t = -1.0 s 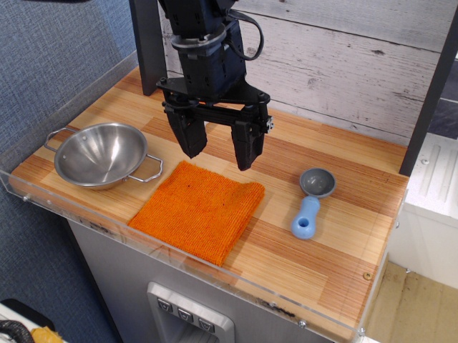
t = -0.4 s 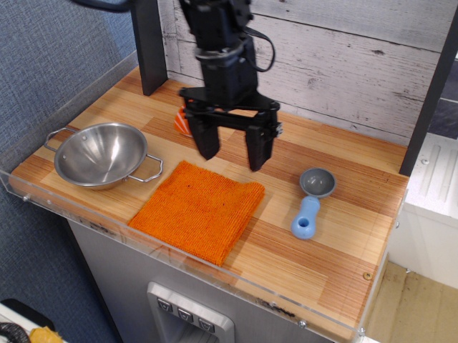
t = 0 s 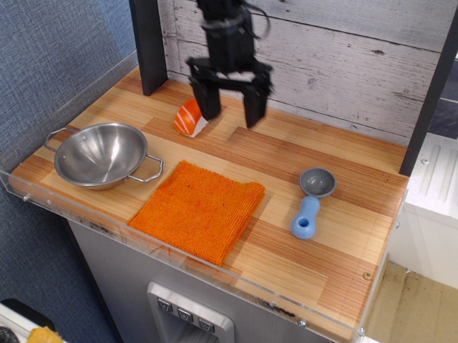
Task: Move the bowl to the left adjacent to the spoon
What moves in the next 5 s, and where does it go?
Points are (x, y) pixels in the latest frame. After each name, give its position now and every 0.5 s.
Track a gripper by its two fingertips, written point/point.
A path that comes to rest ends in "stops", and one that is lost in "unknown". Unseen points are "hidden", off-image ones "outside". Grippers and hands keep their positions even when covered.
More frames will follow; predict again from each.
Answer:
black robot gripper: (210, 119)/(250, 127) (184, 127)/(224, 137) (158, 135)/(197, 146) (107, 154)/(148, 165) (73, 162)/(112, 171) (94, 163)/(127, 173) (117, 136)/(152, 146) (115, 136)/(161, 147) (120, 171)/(170, 183) (107, 175)/(157, 185) (103, 183)/(153, 191)

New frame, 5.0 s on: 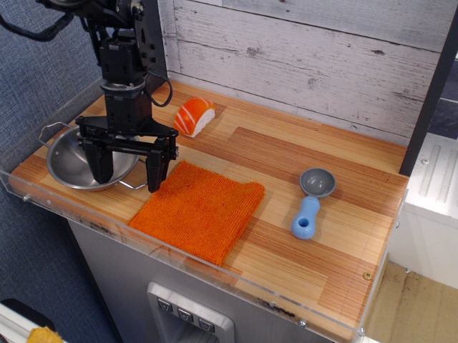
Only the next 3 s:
steel bowl with handles: (94, 157) (84, 164) (84, 168) (95, 149) (106, 130) (178, 140) (250, 150)
black robot gripper: (103, 183)/(153, 191) (107, 185)/(150, 194) (111, 181)/(150, 189) (124, 154)/(162, 161) (137, 126)/(173, 132) (210, 139)/(247, 146) (283, 152)/(320, 161)

